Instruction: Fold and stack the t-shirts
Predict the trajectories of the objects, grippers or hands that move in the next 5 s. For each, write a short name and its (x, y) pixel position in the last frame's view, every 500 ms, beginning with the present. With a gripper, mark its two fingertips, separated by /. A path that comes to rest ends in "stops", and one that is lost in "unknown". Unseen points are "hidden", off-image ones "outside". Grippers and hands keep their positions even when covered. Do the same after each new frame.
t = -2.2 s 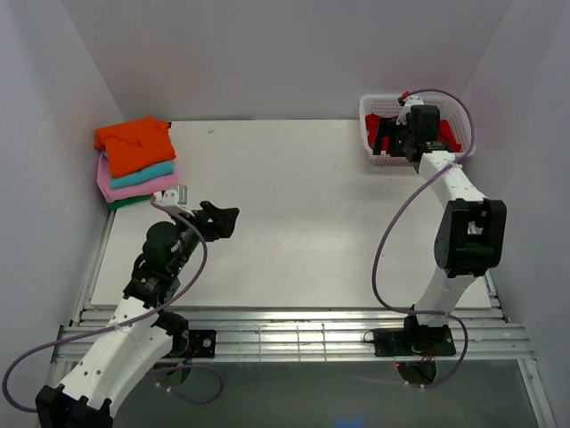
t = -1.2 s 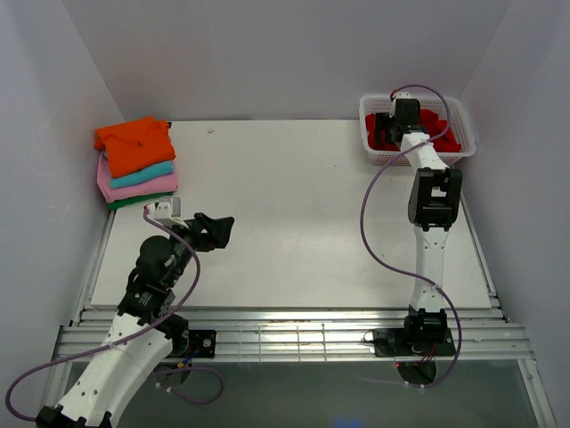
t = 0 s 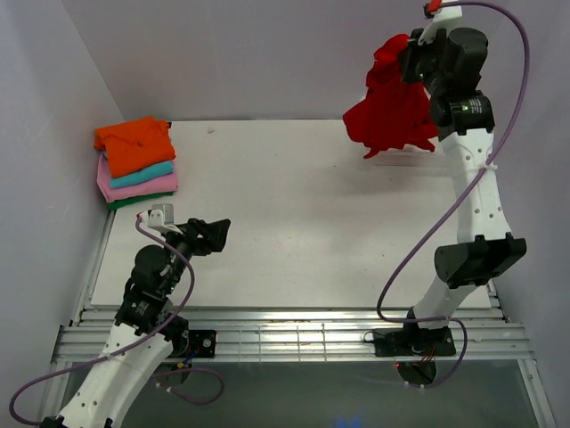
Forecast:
red t-shirt: (394, 103) (337, 170) (327, 209) (352, 229) (354, 231) (354, 231) (354, 231) (353, 232) (327, 225) (266, 203) (270, 211)
robot's left gripper: (206, 222)/(230, 221) (207, 223)/(230, 222) (211, 226)/(234, 225) (246, 242)/(266, 238) (283, 224)/(302, 226) (282, 232)/(301, 235) (277, 234)/(296, 237) (272, 233)/(291, 235) (261, 232)/(281, 235) (235, 229)/(257, 227) (222, 223)/(246, 218)
robot's right gripper: (399, 53)/(399, 53) (317, 113)/(318, 113) (381, 191)/(382, 191) (368, 212)/(400, 208) (340, 190)/(366, 184) (316, 189)/(335, 183) (297, 211)/(311, 203) (299, 218)/(309, 211) (289, 216)/(290, 216) (287, 114)/(288, 114) (374, 191)/(375, 191)

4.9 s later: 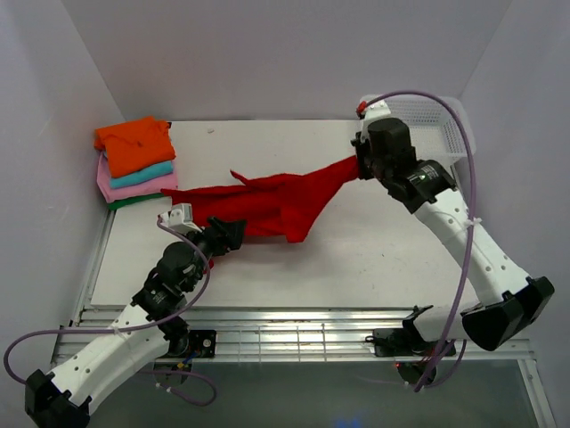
red t-shirt: (262, 206) (291, 225) (308, 227) (313, 228) stops
robot's left gripper: (223, 226)/(246, 221) (232, 239)/(257, 235) (218, 258)/(245, 250) (230, 208)/(255, 204) (213, 193)/(233, 188) (220, 194)/(239, 190) (220, 194)/(240, 190) (223, 193)/(242, 189) (223, 195)/(242, 191) (224, 197)/(243, 193) (226, 201)/(240, 198)
robot's right gripper: (360, 158)/(361, 158) (400, 208)/(401, 208) (421, 206)/(429, 207) (364, 185)/(378, 184) (330, 184)/(336, 182) (305, 188)/(315, 185) (300, 189)/(309, 186) (308, 186)/(316, 182) (314, 184)/(315, 183) (317, 186)/(317, 186) (320, 189)/(320, 189)

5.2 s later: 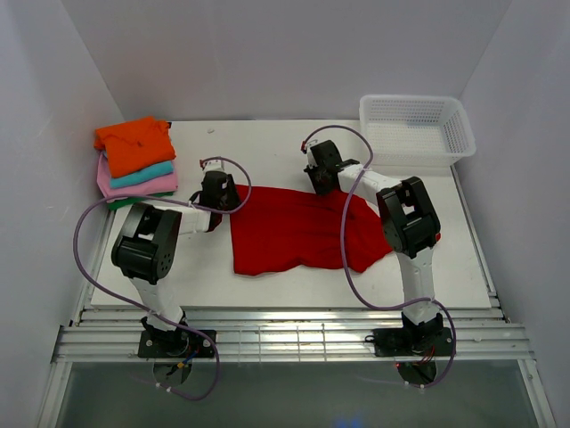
red t-shirt: (313, 228) (313, 228) (303, 219) (291, 202) (293, 188) (307, 187) (346, 202) (364, 213) (360, 215) stops
robot's left gripper: (224, 200)/(238, 197) (232, 194)/(232, 194) (225, 178)/(225, 178) (213, 151)/(213, 151) (181, 128)/(181, 128) (191, 155)/(192, 154) (203, 186)/(210, 184) (234, 220)/(241, 218) (280, 218)/(290, 217) (284, 223)/(294, 223) (279, 230)/(290, 230)
robot's right gripper: (320, 190)/(320, 189) (319, 190)/(320, 190) (341, 172)/(342, 172) (376, 140)/(377, 140) (410, 108)/(411, 108) (425, 107)/(426, 107) (423, 112)/(424, 111) (415, 125)/(416, 125) (410, 131)/(410, 131) stops

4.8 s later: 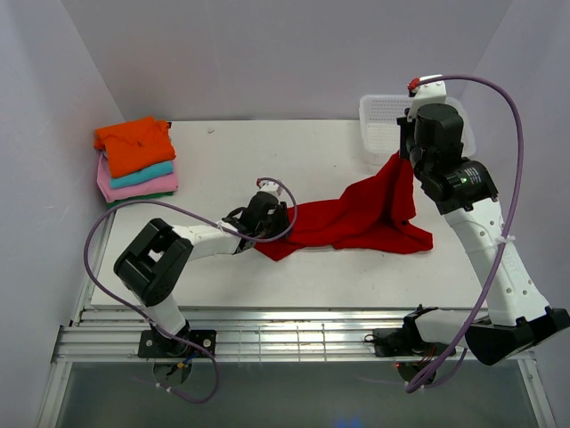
red t-shirt: (360, 216) (360, 216) (360, 216) (360, 216) (345, 207) (322, 201) (308, 213) (305, 242) (284, 227) (279, 138) (309, 126)
robot's left gripper: (282, 230)/(293, 230) (278, 230)/(289, 231) (285, 226)/(288, 227) (282, 207)/(285, 207) (258, 178)/(261, 178) (221, 132)/(223, 132) (206, 147)/(207, 147) (189, 166)/(189, 167) (255, 138)/(256, 138) (208, 64)/(208, 64) (191, 120)/(192, 120)
robot's right gripper: (411, 133)/(412, 133) (410, 135)/(411, 135) (410, 135)/(411, 135) (410, 136)/(411, 136) (415, 136)/(415, 136) (396, 128)/(397, 127) (445, 122)/(446, 121) (444, 133)/(445, 133) (355, 110)/(356, 110) (375, 65)/(375, 65) (400, 65)/(401, 65)

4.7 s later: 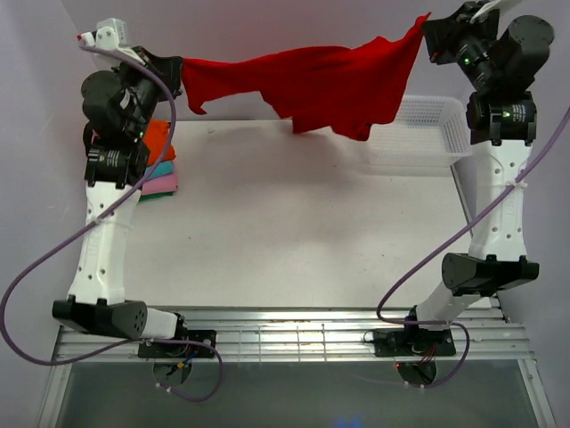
red t-shirt: (321, 85) (299, 163) (292, 205) (292, 214) (292, 223) (292, 227) (292, 227) (290, 226) (284, 217) (273, 202) (273, 202)
robot's left gripper: (183, 59)/(184, 59) (206, 191)/(206, 191) (201, 215)/(201, 214) (206, 226)/(209, 225) (199, 244)/(221, 242) (216, 220)/(216, 220) (224, 208)/(224, 208) (231, 214)/(231, 214) (236, 196)/(236, 196) (221, 180)/(221, 180) (218, 178)/(218, 178)
robot's right gripper: (422, 23)/(423, 22) (373, 153)/(374, 153) (384, 171)/(385, 170) (379, 213)/(380, 213) (369, 218)/(387, 211) (345, 194)/(346, 194) (320, 183)/(320, 183) (313, 194)/(314, 194) (302, 183)/(303, 183) (294, 175)/(294, 175) (311, 173)/(312, 173)

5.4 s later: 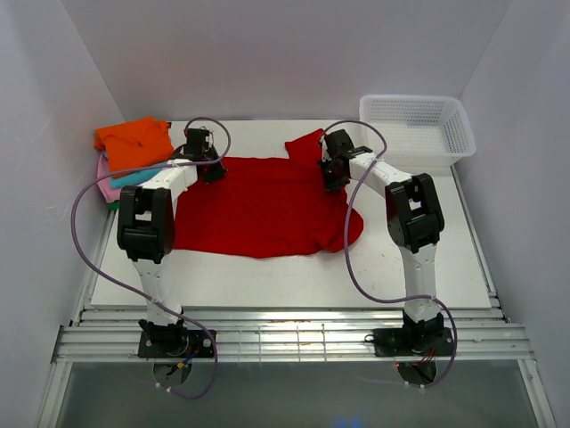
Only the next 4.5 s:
robot's left gripper: (225, 178)/(225, 178) (230, 199)/(230, 199) (247, 205)/(247, 205) (293, 196)/(293, 196) (305, 214)/(305, 214) (306, 213)/(306, 213) (306, 214)/(306, 214) (304, 216)/(304, 216) (300, 219)/(300, 219) (299, 219)/(299, 219)
robot's right gripper: (326, 190)/(326, 190) (350, 190)/(351, 190) (370, 196)/(371, 196) (346, 187)/(359, 184) (329, 225)/(340, 222) (319, 231)/(329, 229) (321, 235)/(322, 235) (315, 232)/(324, 229) (311, 232)/(314, 231) (313, 241)/(313, 240)

